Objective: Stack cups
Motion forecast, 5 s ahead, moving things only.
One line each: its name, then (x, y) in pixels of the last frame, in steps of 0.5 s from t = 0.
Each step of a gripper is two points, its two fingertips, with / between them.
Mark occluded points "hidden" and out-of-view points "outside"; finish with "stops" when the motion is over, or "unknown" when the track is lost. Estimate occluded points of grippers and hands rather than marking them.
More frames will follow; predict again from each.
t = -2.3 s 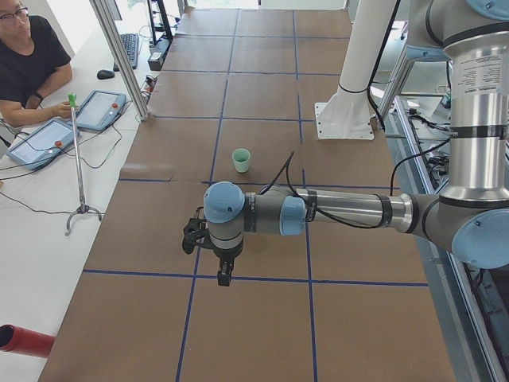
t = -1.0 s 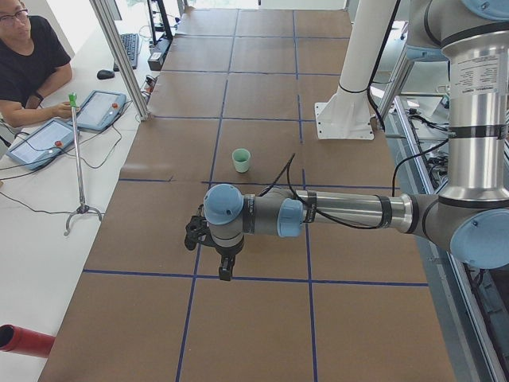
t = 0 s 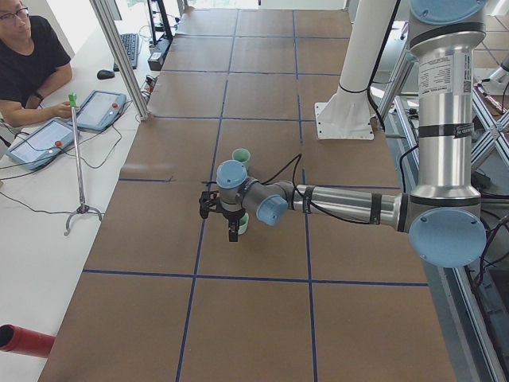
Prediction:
light green cup: (239, 222) (239, 222) (239, 222) (239, 222) (237, 202) (232, 173) (227, 148) (233, 147) (237, 147) (239, 151) (240, 155)
black robot gripper: (233, 242)/(234, 232) (234, 243)/(235, 233) (233, 243)/(233, 233) (234, 238)/(235, 232) (236, 215)/(236, 211) (235, 183)/(236, 179) (234, 155)/(237, 152) (239, 152)/(243, 149) (243, 150)/(248, 148) (244, 153)/(250, 149) (246, 156)/(251, 151)

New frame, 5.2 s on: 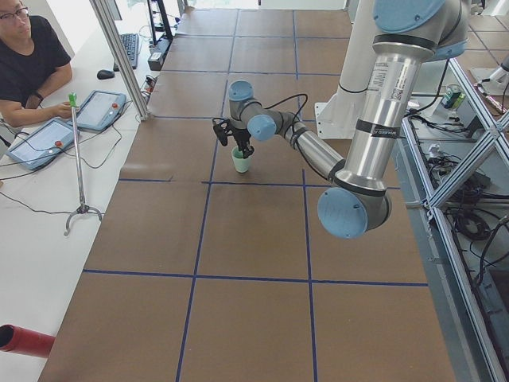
black robot gripper: (247, 158)/(252, 152) (230, 186)/(235, 179) (208, 224)/(212, 217) (199, 247)/(202, 240) (202, 255)/(206, 249) (205, 263)/(209, 259) (208, 262)/(213, 257) (211, 264)/(214, 258) (211, 269)/(215, 263) (214, 271)/(217, 266) (216, 274)/(219, 268)

